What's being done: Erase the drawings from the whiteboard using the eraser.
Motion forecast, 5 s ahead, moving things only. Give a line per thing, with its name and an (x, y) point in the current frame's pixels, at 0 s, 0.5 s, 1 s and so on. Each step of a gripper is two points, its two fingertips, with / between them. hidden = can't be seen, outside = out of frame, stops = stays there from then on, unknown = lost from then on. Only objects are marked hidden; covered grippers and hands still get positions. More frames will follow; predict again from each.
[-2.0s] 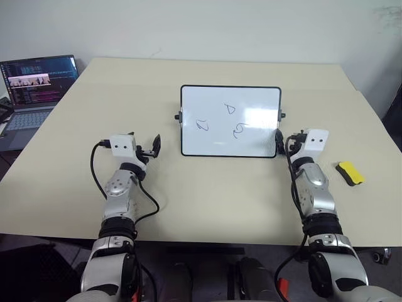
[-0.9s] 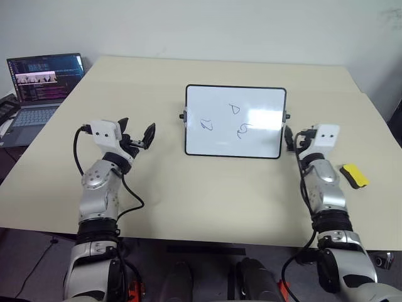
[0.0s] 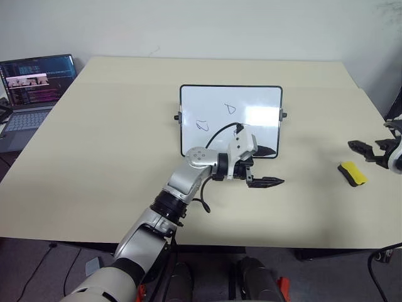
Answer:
yellow and black eraser: (352, 174) (352, 174) (353, 174) (354, 174) (342, 162) (332, 150) (328, 137) (323, 107) (268, 105) (228, 107) (209, 104)
left gripper: (276, 152)/(285, 181) (287, 159)/(295, 188) (283, 160)/(291, 189) (280, 162)/(288, 190) (264, 150)/(272, 177) (185, 122)/(200, 143) (170, 124)/(185, 145) (166, 123)/(183, 143) (166, 124)/(183, 145) (164, 124)/(180, 146) (158, 120)/(175, 143)
right gripper: (348, 143)/(376, 142) (340, 167)/(367, 164) (347, 172)/(362, 169) (352, 176)/(357, 173) (340, 165)/(346, 162) (330, 154)/(336, 151) (326, 142)/(332, 137) (322, 113)/(329, 108) (265, 111)/(272, 105) (226, 113)/(232, 107) (207, 109)/(213, 104)

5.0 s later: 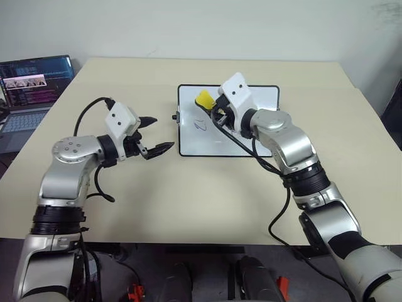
yellow and black eraser: (209, 104) (203, 107) (205, 117) (197, 133) (197, 135) (214, 111) (246, 96) (271, 98) (287, 113) (292, 112) (264, 97)
left gripper: (158, 120)/(175, 143) (157, 117)/(175, 141) (158, 123)/(175, 147) (157, 126)/(174, 148) (157, 126)/(174, 148) (157, 122)/(175, 145) (159, 116)/(176, 141) (162, 113)/(177, 140) (161, 113)/(176, 140) (162, 115)/(177, 142) (167, 115)/(182, 141)
right gripper: (207, 109)/(213, 104) (202, 113)/(209, 107) (203, 121)/(209, 116) (195, 137)/(201, 131) (195, 139)/(201, 133) (213, 115)/(219, 109) (245, 103)/(252, 95) (269, 104)/(276, 95) (285, 119)/(292, 109) (290, 118)/(297, 108) (262, 103)/(269, 95)

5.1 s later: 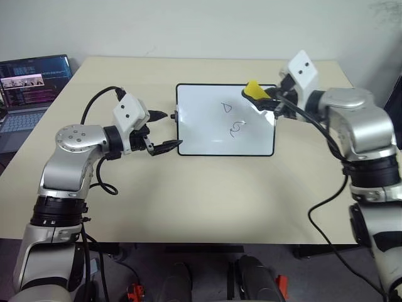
yellow and black eraser: (258, 94) (243, 96) (232, 100) (218, 112) (223, 111) (242, 101) (265, 101) (289, 110) (277, 112) (259, 114) (243, 123)
left gripper: (168, 115)/(183, 141) (165, 117)/(181, 142) (160, 118)/(176, 143) (157, 120)/(173, 145) (158, 120)/(174, 145) (156, 118)/(172, 144) (147, 113)/(164, 139) (147, 113)/(163, 139) (148, 113)/(163, 139) (154, 117)/(169, 143) (159, 122)/(172, 147)
right gripper: (256, 101)/(264, 92) (241, 102)/(249, 94) (230, 105)/(236, 98) (217, 115)/(223, 109) (222, 115)/(228, 108) (240, 105)/(247, 98) (264, 106)/(271, 99) (288, 115)/(295, 106) (275, 118)/(283, 109) (257, 118)/(265, 110) (241, 127)/(248, 121)

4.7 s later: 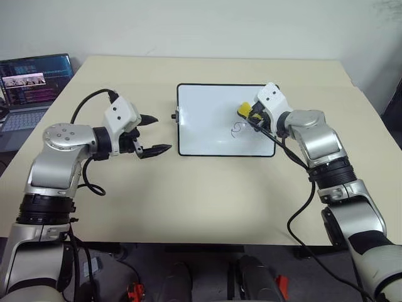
yellow and black eraser: (250, 113) (238, 130) (227, 145) (237, 131) (261, 118) (294, 117) (340, 134) (346, 154) (344, 170) stops
left gripper: (158, 120)/(172, 146) (159, 123)/(172, 148) (160, 125)/(173, 150) (160, 125)/(173, 150) (160, 120)/(173, 146) (160, 119)/(172, 146) (220, 131)/(226, 160) (247, 142)/(252, 171) (255, 150)/(260, 178) (237, 138)/(244, 165) (174, 102)/(193, 118)
right gripper: (248, 118)/(255, 111) (236, 134)/(243, 127) (225, 149)/(231, 143) (235, 135)/(241, 128) (260, 123)/(266, 115) (293, 123)/(300, 113) (339, 139)/(348, 133) (346, 158)/(354, 153) (339, 170)/(352, 167) (334, 157)/(358, 156) (322, 127)/(349, 125)

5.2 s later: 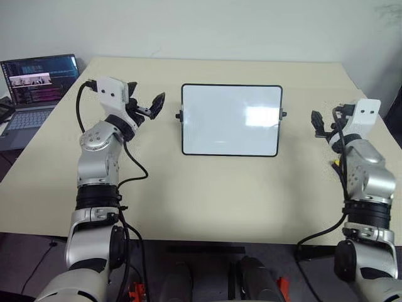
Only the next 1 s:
left gripper: (137, 82)/(165, 93) (139, 108)/(165, 114) (146, 137)/(170, 140)
right gripper: (313, 111)/(342, 109) (299, 122)/(326, 122) (283, 134)/(308, 135)

